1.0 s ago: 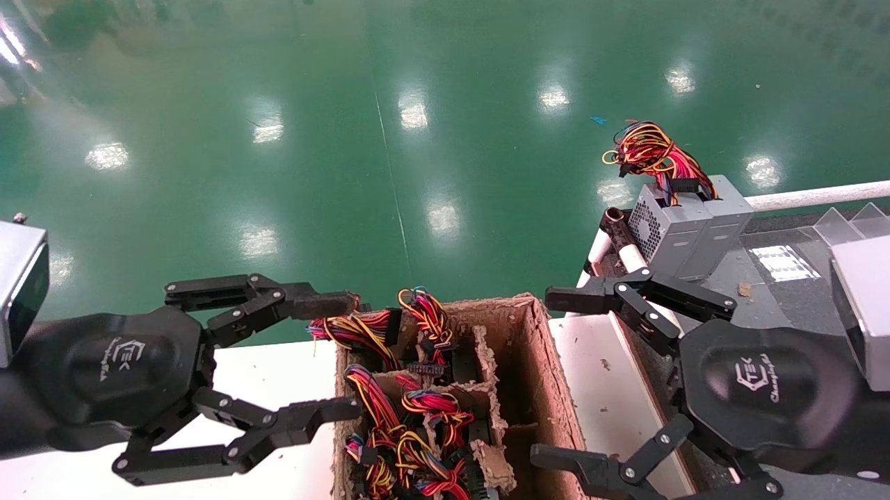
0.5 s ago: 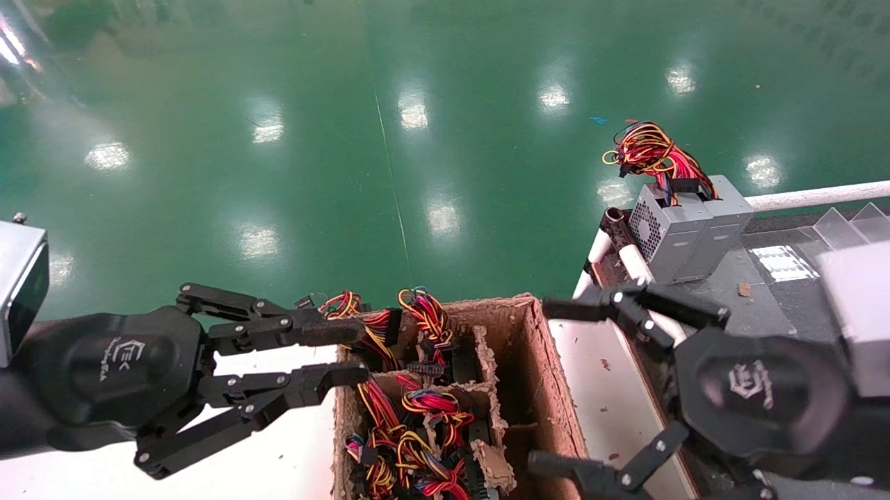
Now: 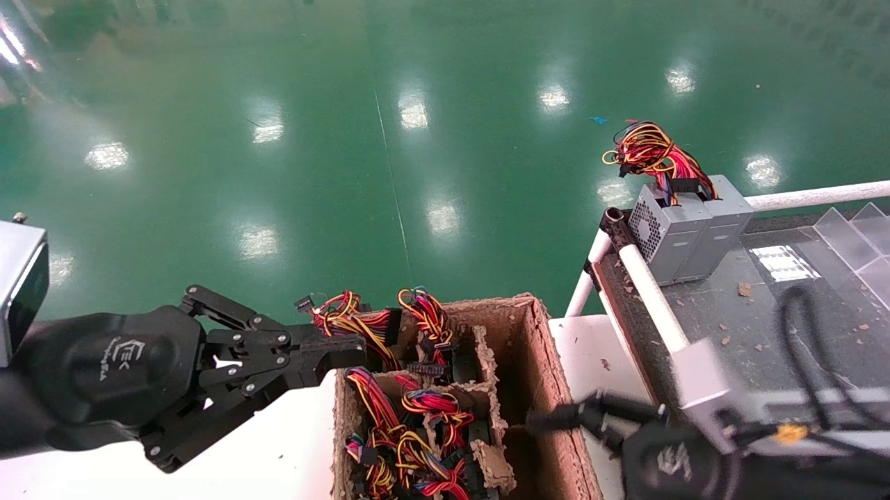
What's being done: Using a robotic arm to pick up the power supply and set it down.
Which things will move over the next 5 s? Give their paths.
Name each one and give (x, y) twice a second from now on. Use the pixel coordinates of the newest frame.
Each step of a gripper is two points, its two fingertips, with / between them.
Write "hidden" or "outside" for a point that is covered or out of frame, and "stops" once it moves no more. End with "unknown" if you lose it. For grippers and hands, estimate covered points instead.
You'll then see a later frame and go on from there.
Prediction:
grey power supply with coloured cables: hidden hidden hidden hidden hidden hidden hidden hidden hidden (684, 284) (790, 268)
robot's left gripper: (367, 359)/(367, 345) (366, 363)/(366, 341) (360, 391)/(360, 318) (345, 424)/(347, 296) (336, 437)/(340, 288) stops
robot's right gripper: outside/(527, 452) outside outside outside outside outside outside outside (581, 344)/(583, 334) (733, 209)/(737, 201) (834, 204)/(840, 198)

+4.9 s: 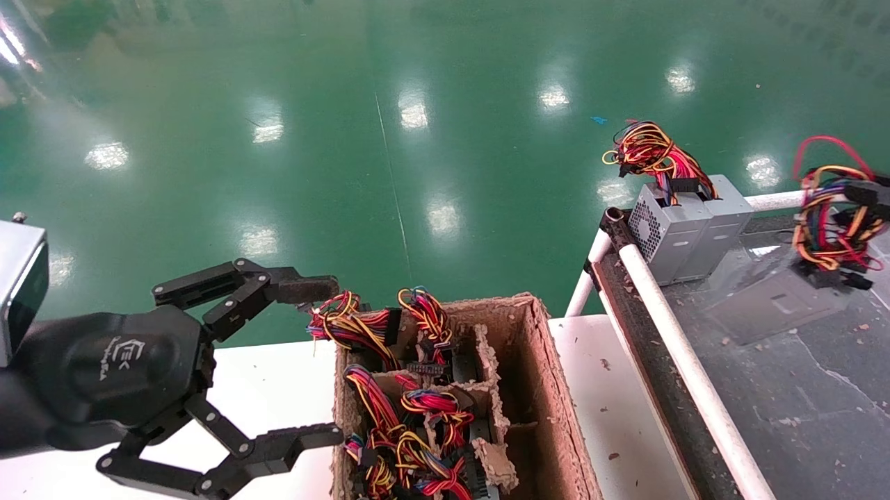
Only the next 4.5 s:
grey power supply with coloured cables: (794, 271) (776, 256) (758, 240) (760, 221) (760, 201) (754, 203) stops
robot's right gripper: (826, 200)/(831, 194) (827, 207)/(832, 202) (787, 169)/(792, 164) (759, 143)/(763, 138) (746, 131)/(750, 127) (739, 136)/(743, 131) (742, 114)/(755, 100) (707, 112)/(739, 77) (652, 155)/(692, 102) (596, 235)/(626, 167)

